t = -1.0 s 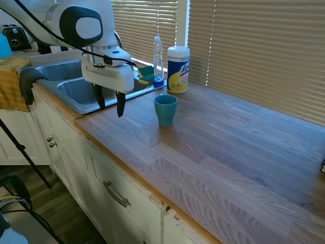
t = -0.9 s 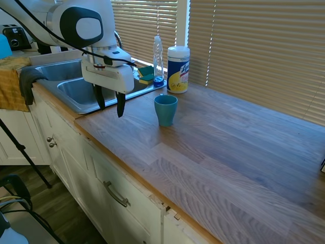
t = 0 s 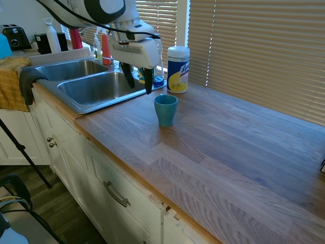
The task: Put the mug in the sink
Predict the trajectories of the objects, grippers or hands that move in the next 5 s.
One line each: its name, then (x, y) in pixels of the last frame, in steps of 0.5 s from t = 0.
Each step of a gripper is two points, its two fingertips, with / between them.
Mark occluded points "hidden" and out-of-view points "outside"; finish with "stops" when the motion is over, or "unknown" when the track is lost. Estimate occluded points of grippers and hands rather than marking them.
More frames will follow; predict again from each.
teal mug: (166, 110) (166, 110) (166, 110) (166, 110) (164, 110) (158, 101) (141, 76) (122, 75) (117, 86) (118, 97) (118, 104)
gripper: (152, 92)/(138, 87) (166, 102)/(152, 96) (167, 112)/(154, 106) (163, 112)/(155, 109) (160, 112)/(157, 110) (155, 101)/(154, 101) (133, 70)/(133, 70) (117, 75)/(117, 75) (113, 89)/(112, 89) (114, 98)/(113, 98) (114, 109)/(114, 109)

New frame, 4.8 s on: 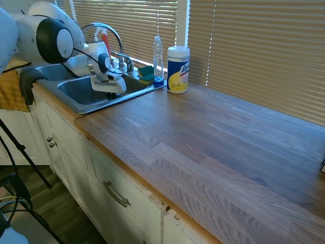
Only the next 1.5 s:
gripper: (114, 106)/(114, 106) (115, 110)/(115, 110) (115, 109)/(113, 109) (119, 102)/(113, 101)

